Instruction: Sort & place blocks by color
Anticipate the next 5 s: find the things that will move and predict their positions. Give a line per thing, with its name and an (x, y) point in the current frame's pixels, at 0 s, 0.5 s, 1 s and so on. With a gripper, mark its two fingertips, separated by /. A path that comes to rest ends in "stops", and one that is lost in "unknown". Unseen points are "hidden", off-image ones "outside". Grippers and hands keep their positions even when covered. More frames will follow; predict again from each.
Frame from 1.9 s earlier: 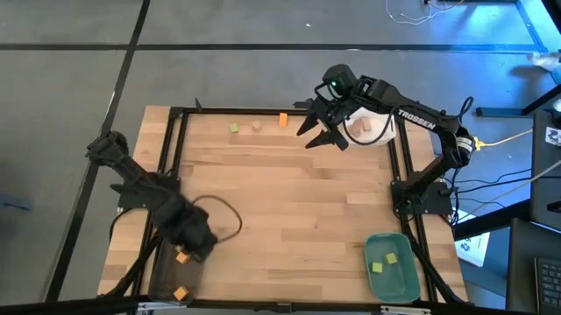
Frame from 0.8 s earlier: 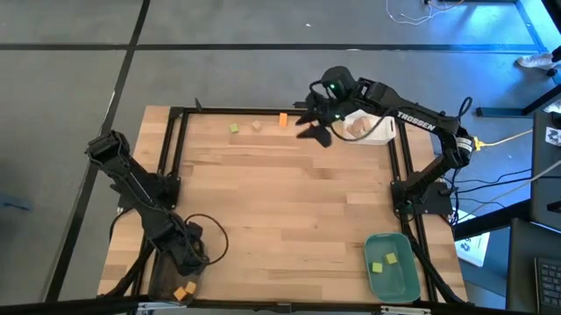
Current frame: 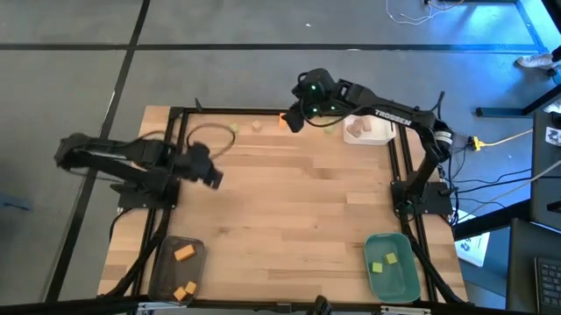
robot's left gripper: (210, 173)/(218, 176) (230, 131)/(237, 133) (236, 121)/(243, 124) (231, 119)/(238, 124) (231, 125)/(239, 127) (231, 125)/(239, 124) (231, 130)/(239, 129) (227, 127)/(236, 126) (230, 127)/(238, 126) stops
robot's right gripper: (282, 117)/(290, 109) (290, 106)/(298, 98) stops

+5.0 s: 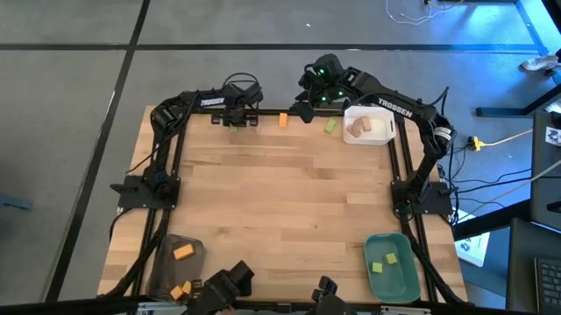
green cube: (233, 128) (234, 128) (236, 128) hidden hidden (285, 144) (286, 141) (287, 142) (287, 145) (293, 146) (324, 151)
robot's left gripper: (232, 127)/(237, 127) (233, 131)/(238, 132) (242, 127)/(246, 130) (256, 129)/(258, 134) (274, 140)/(273, 145) (284, 145)/(282, 149) (287, 143)/(285, 147) (287, 144)/(285, 148) (287, 146)/(285, 150) (286, 139)/(284, 148) (282, 118)/(282, 129)
robot's right gripper: (290, 109)/(296, 99) (292, 111)/(297, 100) (303, 116)/(305, 103) (302, 133)/(300, 117) (291, 150)/(284, 133) (285, 161)/(277, 144) (283, 162)/(275, 145) (279, 158)/(274, 147) (278, 154)/(275, 149) (283, 149)/(281, 145) (317, 150)/(318, 145)

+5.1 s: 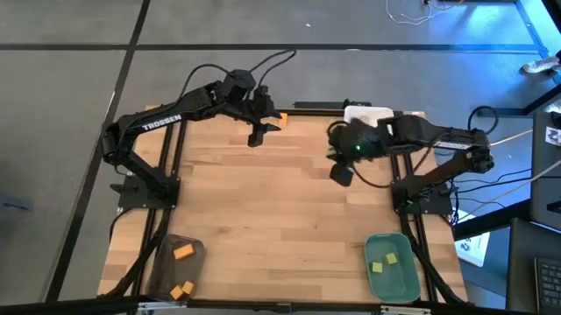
green cube: (330, 151) hidden (393, 247) (389, 251) hidden hidden hidden (373, 252) stops
robot's left gripper: (282, 118)/(281, 129) (282, 119)/(281, 130) (281, 130)/(278, 141) (279, 131)/(276, 141) (278, 129)/(275, 140) (278, 129)/(275, 140) (277, 125)/(275, 135) (259, 101)/(265, 108) (257, 115)/(263, 120) (255, 121)/(261, 126) (255, 119)/(261, 124)
robot's right gripper: (326, 157)/(328, 152) (373, 225)/(375, 222) (386, 249)/(388, 245) (384, 254)/(386, 251) (380, 254)/(383, 250) (375, 254)/(377, 249) (374, 258)/(378, 252) (355, 205)/(360, 199) (352, 156)/(358, 150) (354, 142)/(360, 136) (355, 136)/(361, 129)

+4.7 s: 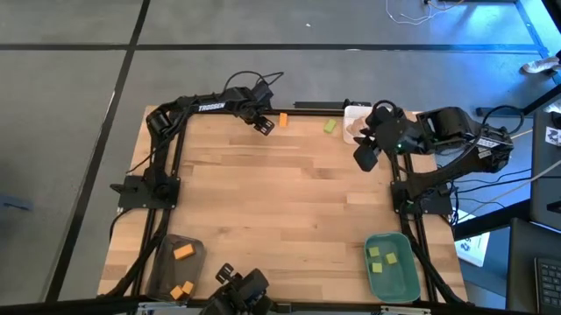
plain wooden block: (256, 126) (255, 126) hidden hidden hidden (301, 145) (299, 148) (298, 148) (298, 148) (297, 149) hidden
robot's left gripper: (256, 120)/(262, 125) (255, 121)/(261, 126) (256, 127)/(262, 132) (268, 121)/(271, 125) (293, 119)/(292, 124) (302, 143)/(299, 147) (303, 152)/(299, 156) stops
robot's right gripper: (354, 139)/(360, 132) (355, 136)/(361, 129) (355, 137)/(360, 131) (353, 138)/(358, 130) (340, 145)/(339, 135) (317, 147)/(315, 138) (305, 153)/(302, 144) (303, 153)/(300, 146) stops

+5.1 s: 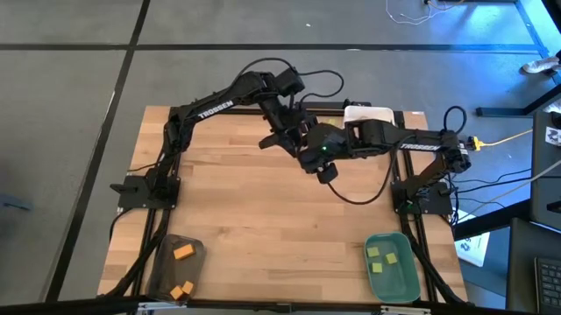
robot's left gripper: (303, 151)/(298, 155) (292, 121)/(290, 131) (284, 106)/(283, 115) (285, 105)/(283, 114) (286, 103)/(285, 112) (283, 100)/(283, 110) (280, 106)/(288, 110) (281, 109)/(290, 112) (278, 114)/(287, 117) stops
robot's right gripper: (300, 154)/(297, 146) (313, 142)/(313, 134) (355, 114)/(359, 108) (374, 131)/(380, 127) (372, 132)/(378, 129) (370, 130)/(379, 125) (365, 98)/(375, 93) (365, 87)/(375, 82) stops

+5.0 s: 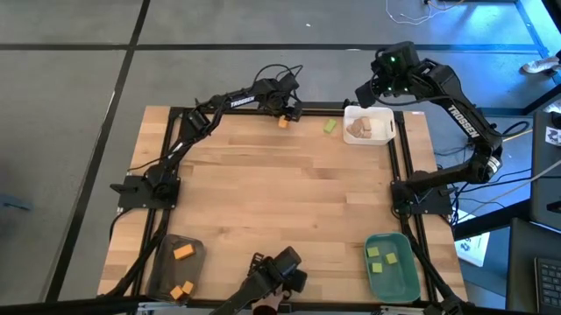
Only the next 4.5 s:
orange block: (283, 121) (280, 121) hidden hidden hidden hidden (168, 248) (171, 257) (174, 264) (188, 267)
robot's left gripper: (282, 116)/(290, 118) (281, 119)/(285, 121) (279, 122)/(281, 126) (271, 124)/(273, 129) (241, 141)/(242, 147) (190, 186)/(193, 191) (180, 241)/(183, 246) (183, 262)/(186, 266) (184, 260)/(187, 263) (183, 257)/(189, 263)
robot's right gripper: (363, 87)/(372, 82) (363, 87)/(372, 81) (362, 87)/(372, 81) (361, 89)/(370, 82) (361, 89)/(370, 82) (343, 114)/(344, 104) (339, 125)/(337, 114) (340, 126)/(338, 115) (349, 139)/(346, 129) (351, 145)/(347, 136)

